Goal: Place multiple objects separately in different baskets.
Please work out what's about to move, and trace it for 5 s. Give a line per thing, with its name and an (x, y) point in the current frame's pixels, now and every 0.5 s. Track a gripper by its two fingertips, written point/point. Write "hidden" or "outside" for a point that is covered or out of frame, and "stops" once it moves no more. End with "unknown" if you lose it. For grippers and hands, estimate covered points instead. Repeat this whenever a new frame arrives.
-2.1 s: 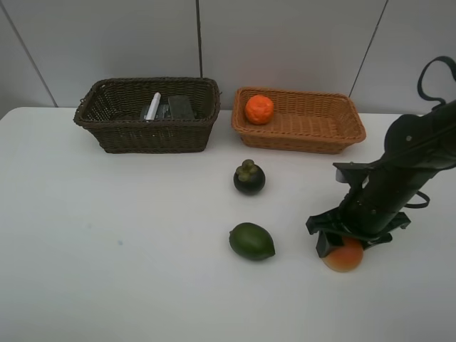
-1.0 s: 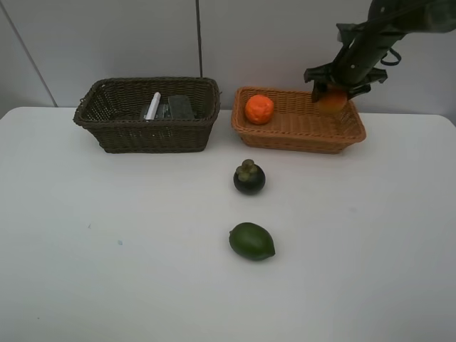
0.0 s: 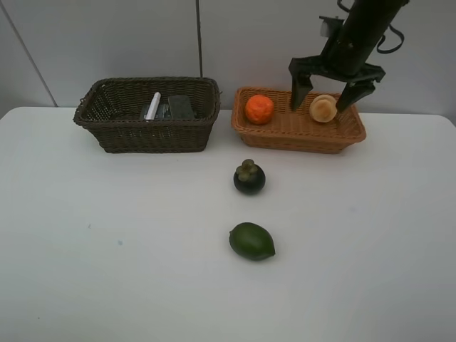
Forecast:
green lime: (252, 241) (252, 241) (252, 241) (252, 241) (252, 241) (252, 244) (266, 226) (316, 108) (329, 109) (332, 125) (336, 126)
black gripper: (293, 110)/(339, 111) (256, 198)/(302, 177) (234, 257)/(274, 220) (233, 263)/(272, 227) (236, 271)/(273, 233) (241, 267)/(267, 237) (254, 247)/(281, 221) (303, 115)/(330, 107) (315, 101)/(350, 103) (314, 108)/(355, 113) (286, 127)/(331, 129)

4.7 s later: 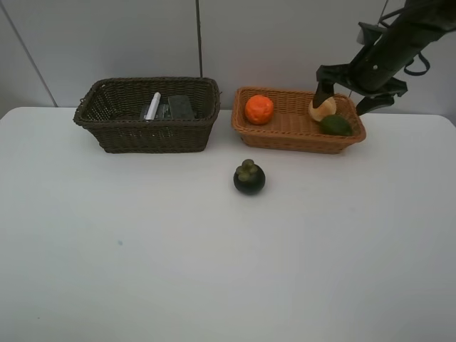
dark mangosteen: (249, 177) (249, 177) (249, 177) (249, 177) (250, 178) (251, 177) (269, 116) (312, 103) (292, 115) (292, 109) (291, 108)
black gripper: (315, 108)/(358, 114) (269, 138)/(316, 138) (235, 167)/(283, 161) (228, 190)/(272, 180) (235, 197)/(268, 188) (237, 196)/(267, 187) (252, 133)/(285, 128) (295, 107)/(328, 108) (295, 104)/(336, 106) (402, 84)/(436, 85) (429, 126)/(455, 129)

